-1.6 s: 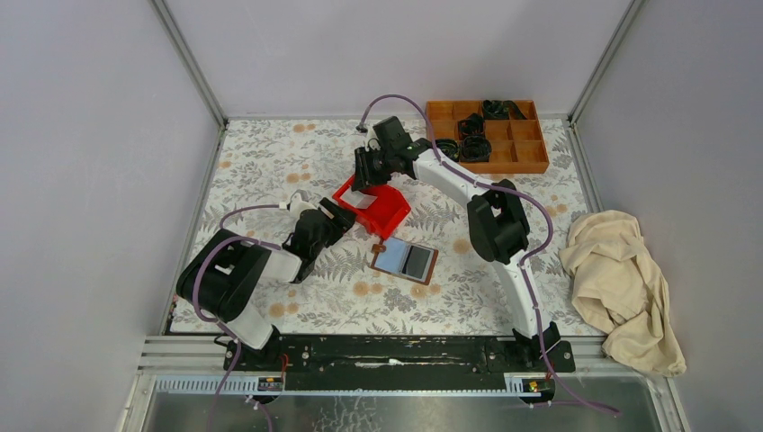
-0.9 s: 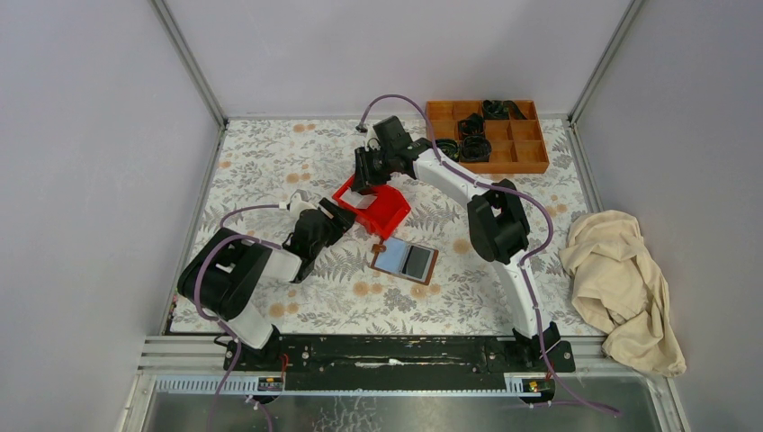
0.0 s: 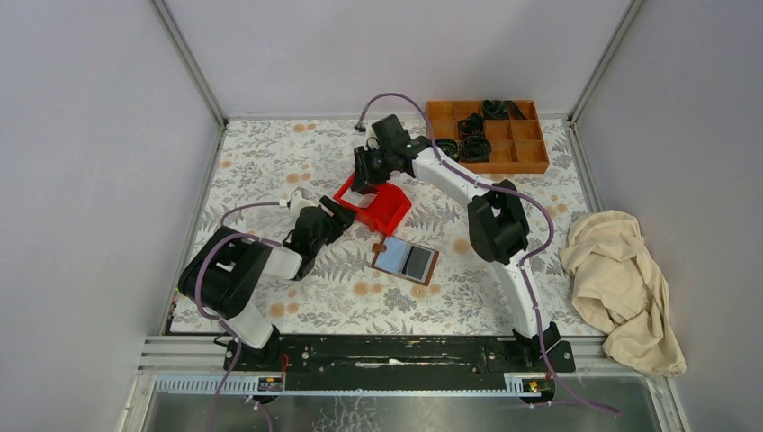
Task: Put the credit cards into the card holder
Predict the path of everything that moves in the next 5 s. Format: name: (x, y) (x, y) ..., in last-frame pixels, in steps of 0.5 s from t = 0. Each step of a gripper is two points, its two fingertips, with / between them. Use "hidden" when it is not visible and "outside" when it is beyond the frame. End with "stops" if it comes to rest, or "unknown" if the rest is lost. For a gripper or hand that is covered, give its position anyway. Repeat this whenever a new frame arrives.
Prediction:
black credit card: hidden hidden hidden hidden hidden hidden hidden hidden (387, 193) (398, 213) (407, 234)
robot's left gripper: (339, 221)/(352, 208) (340, 218)/(352, 205) (338, 212)/(350, 200) (335, 210)/(346, 197) (336, 209)/(347, 197) (336, 209)/(347, 197) (336, 209)/(347, 197) (335, 207)/(346, 194) (332, 200)/(342, 187) (338, 197)/(351, 185) (366, 211)/(375, 213)
robot's right gripper: (352, 189)/(357, 188) (354, 188)/(363, 185) (363, 183)/(372, 181) (361, 181)/(370, 179) (359, 181)/(367, 181) (357, 180)/(365, 180) (359, 178)/(364, 178) (367, 173)/(367, 173) (389, 178)/(389, 178) (397, 168)/(397, 168) (413, 223)/(413, 223)

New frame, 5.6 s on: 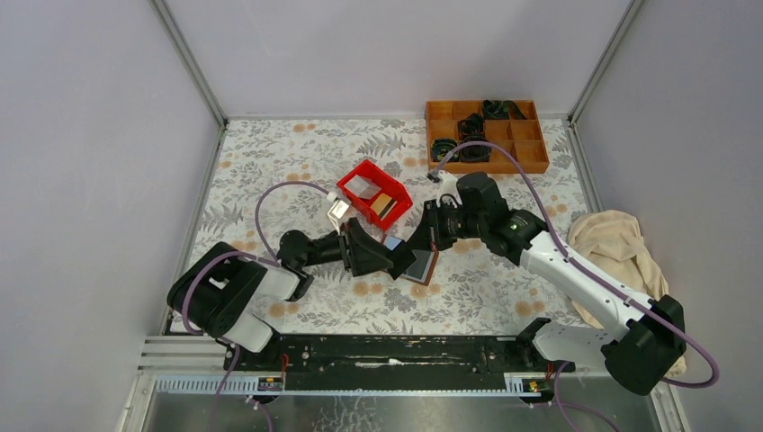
robot's left gripper: (393, 250)/(393, 259) (398, 260)/(398, 261) (398, 257)/(398, 257) (397, 243)/(397, 243) (403, 246)/(403, 246) (409, 244)/(409, 244) (401, 244)/(404, 241) (373, 245)/(378, 241) stops
robot's right gripper: (407, 245)/(407, 245) (402, 252)/(402, 252) (406, 247)/(414, 244) (421, 251)/(430, 249) (416, 254)/(424, 254) (409, 254)/(415, 254) stops

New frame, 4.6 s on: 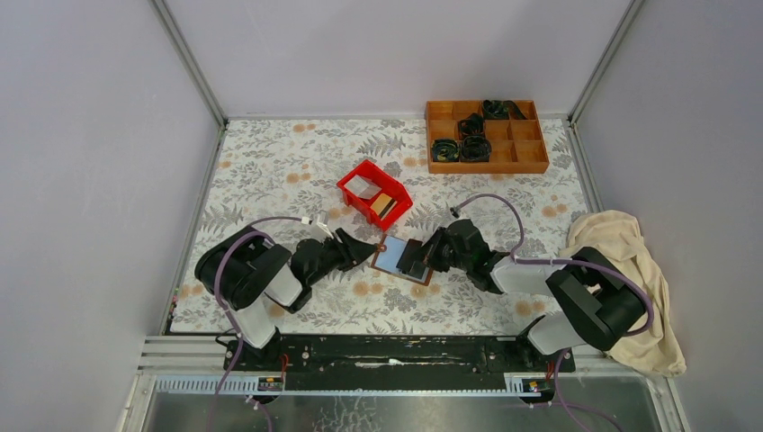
black credit card: (412, 258) (412, 258) (411, 260) (407, 263) (402, 263) stops
robot's left gripper: (369, 246)/(375, 243) (369, 249)/(375, 246) (371, 252)/(377, 249) (374, 253)/(377, 252) (373, 253)/(375, 253) (376, 256)/(376, 256) (376, 258)/(376, 258) (376, 260)/(376, 260) (376, 265)/(376, 265) stops

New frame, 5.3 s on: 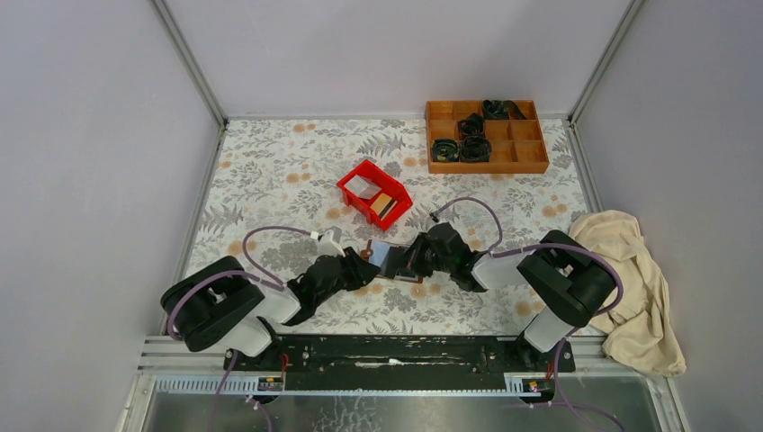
brown leather card holder: (395, 261) (393, 261) (392, 262) (388, 264) (388, 265) (390, 267) (391, 270) (391, 271) (391, 273) (392, 276) (395, 279)
black credit card: (397, 261) (396, 262) (394, 263) (390, 264) (388, 265) (390, 267) (390, 269) (390, 271) (390, 272) stops
robot's left gripper: (374, 269)/(380, 267) (354, 269)/(365, 266) (353, 264)/(361, 262) (353, 257)/(355, 256) (357, 252)/(357, 252) (360, 254)/(360, 254) (360, 255)/(360, 255) (362, 256)/(362, 256) (362, 256)/(362, 256) (369, 260)/(369, 260) (374, 262)/(374, 262)
robot's right gripper: (394, 264)/(394, 264) (392, 265)/(392, 265) (388, 264)/(388, 264) (384, 264)/(384, 264) (380, 264)/(383, 265) (389, 266)/(395, 267) (410, 270)/(419, 271) (428, 278)/(430, 279) (419, 277)/(421, 278) (423, 284)/(428, 285) (427, 290)/(434, 294)

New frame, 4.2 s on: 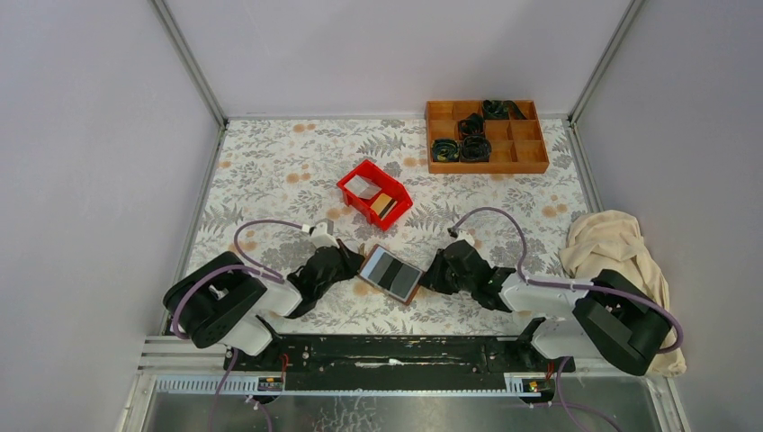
robot's left gripper: (364, 257)/(364, 257) (371, 261)/(371, 261) (376, 262)/(376, 262) (375, 260)/(375, 260) (378, 261)/(378, 261) (381, 264)/(381, 264) (385, 270)/(385, 270) (383, 275)/(383, 275) (379, 277)/(379, 277) (359, 277)/(366, 276) (363, 281)/(368, 280)
robot's right gripper: (419, 281)/(422, 281) (428, 290)/(433, 292) (425, 290)/(432, 294) (417, 295)/(424, 298) (409, 283)/(415, 285) (399, 280)/(407, 282) (391, 276)/(399, 278) (389, 276)/(397, 278) (386, 275)/(397, 278) (383, 274)/(394, 277) (379, 273)/(390, 276)

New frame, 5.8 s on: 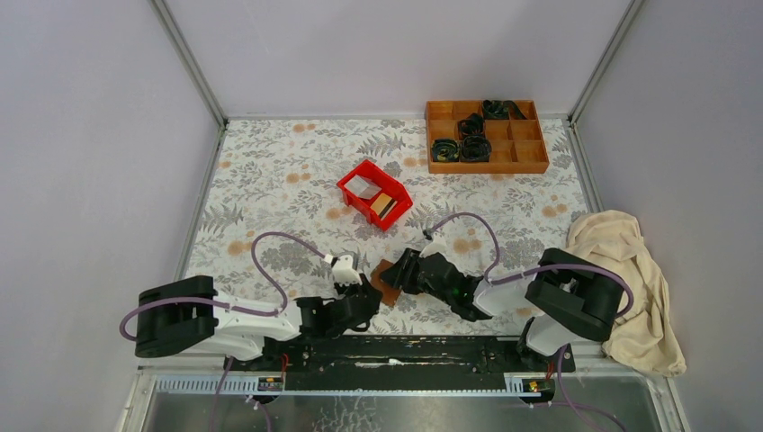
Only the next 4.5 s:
robot's left gripper: (377, 293)/(380, 293) (377, 290)/(380, 290) (375, 287)/(378, 287) (370, 276)/(373, 276) (376, 255)/(380, 255) (378, 241)/(388, 241) (352, 254)/(365, 251) (352, 265)/(360, 263) (355, 267)/(363, 265) (358, 269)/(365, 267)
robot's right gripper: (381, 273)/(391, 275) (394, 263)/(405, 264) (413, 260)/(416, 261) (409, 272)/(410, 272) (399, 284)/(399, 284) (399, 286)/(403, 286) (412, 282)/(422, 281) (390, 263)/(402, 259) (384, 263)/(396, 259) (391, 265)/(397, 263)

